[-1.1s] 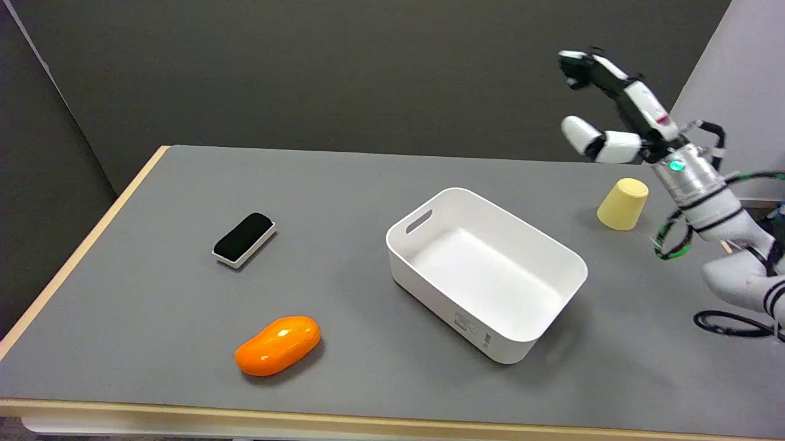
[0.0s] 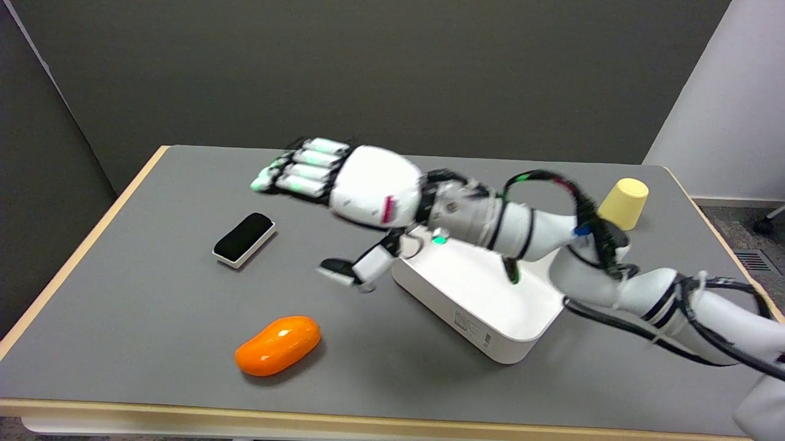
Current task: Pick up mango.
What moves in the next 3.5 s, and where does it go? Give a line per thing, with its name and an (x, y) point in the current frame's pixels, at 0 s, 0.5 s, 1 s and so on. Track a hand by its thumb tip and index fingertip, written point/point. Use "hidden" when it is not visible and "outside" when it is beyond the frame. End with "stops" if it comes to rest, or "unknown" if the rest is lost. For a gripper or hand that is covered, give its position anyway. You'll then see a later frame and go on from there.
orange mango: (278, 345) (278, 345) (278, 345) (278, 345) (279, 344) (281, 339) (283, 334) (285, 330)
robot hand: (320, 267)/(254, 186) (279, 306)/(211, 234) (285, 341)/(228, 276) (291, 354)/(234, 295) (296, 365)/(240, 309) (296, 366)/(250, 304) (296, 366)/(260, 299) (296, 366)/(267, 295)

